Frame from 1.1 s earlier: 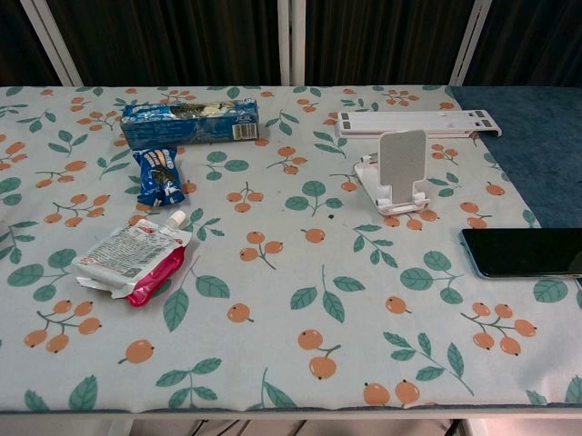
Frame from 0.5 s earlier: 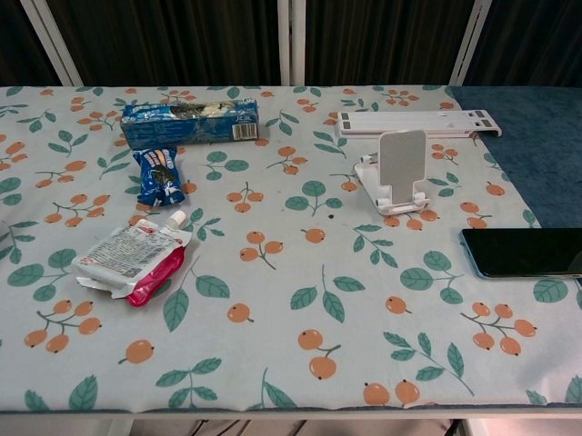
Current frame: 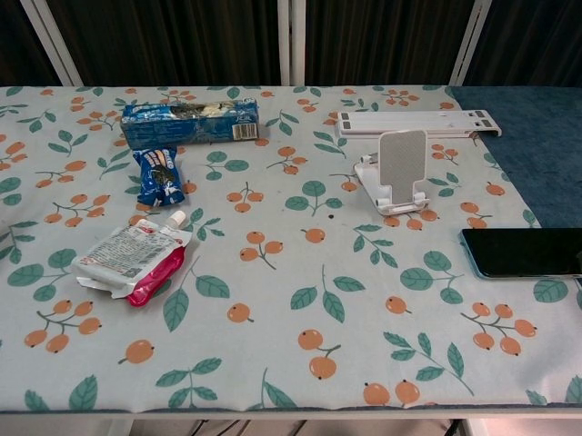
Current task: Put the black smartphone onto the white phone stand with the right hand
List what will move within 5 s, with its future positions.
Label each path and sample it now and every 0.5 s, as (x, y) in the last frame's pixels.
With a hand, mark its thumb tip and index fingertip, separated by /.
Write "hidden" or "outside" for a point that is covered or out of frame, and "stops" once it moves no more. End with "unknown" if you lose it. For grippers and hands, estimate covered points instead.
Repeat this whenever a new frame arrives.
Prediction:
black smartphone: (536, 253) (536, 253) (536, 253) (535, 252) (535, 252) (534, 248) (537, 237) (548, 185) (540, 107) (504, 73) (469, 98)
right robot hand: outside (580, 282)/(523, 197) (571, 287)/(515, 201) (560, 281)/(511, 213) (559, 281)/(514, 225) (558, 277)/(516, 225) (561, 264)/(522, 213) (574, 208)/(539, 157) (569, 123)/(530, 77) (538, 83)/(474, 48) (495, 102)/(428, 90)

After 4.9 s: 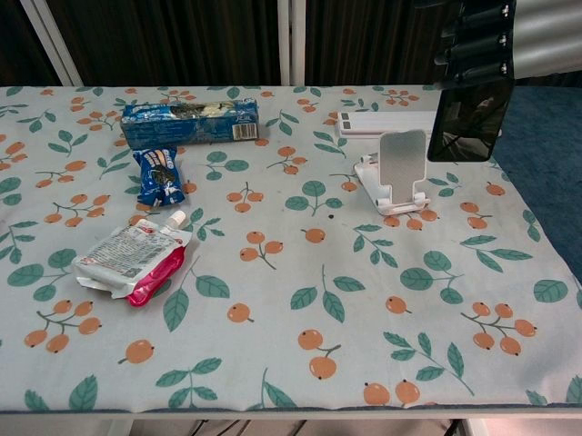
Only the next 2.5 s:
black smartphone: (476, 94) (442, 112) (426, 124) (416, 135) (410, 144) (409, 144)
right robot hand: (503, 99)/(435, 85) (464, 113)/(399, 107) (449, 122)/(386, 122) (440, 133)/(379, 132) (434, 141)/(374, 143) (434, 133)/(358, 140)

